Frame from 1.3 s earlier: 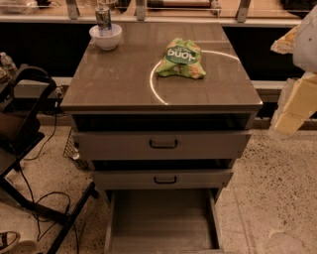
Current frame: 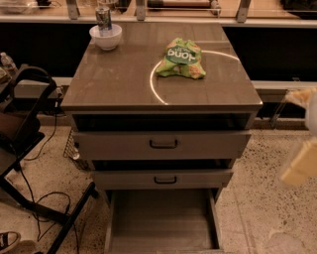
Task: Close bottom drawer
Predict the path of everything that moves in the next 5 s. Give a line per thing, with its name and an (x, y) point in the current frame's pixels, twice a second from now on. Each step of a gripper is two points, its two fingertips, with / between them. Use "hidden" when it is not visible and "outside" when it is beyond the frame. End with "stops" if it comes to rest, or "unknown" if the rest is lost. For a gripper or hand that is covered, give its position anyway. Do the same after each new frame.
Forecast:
robot gripper with yellow fingers: (286, 97)/(282, 185) (269, 137)/(271, 217) (252, 176)/(261, 249) (246, 192)/(256, 251) (241, 208)/(252, 252) (241, 223)/(250, 252) (242, 234)/(249, 252) outside outside outside outside

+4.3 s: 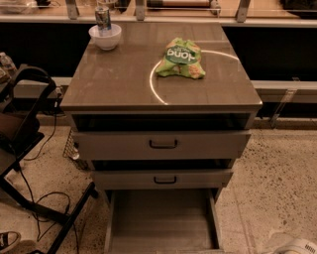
grey drawer with black handle: (163, 223) (163, 223) (163, 223) (163, 223) (163, 223) (163, 221) (163, 218) (163, 214) (162, 206) (162, 196) (161, 191)
robot gripper with yellow fingers: outside outside outside outside outside outside outside (178, 250)/(179, 252) (176, 244)/(177, 248) (172, 231)/(174, 234) (169, 215)/(171, 218)

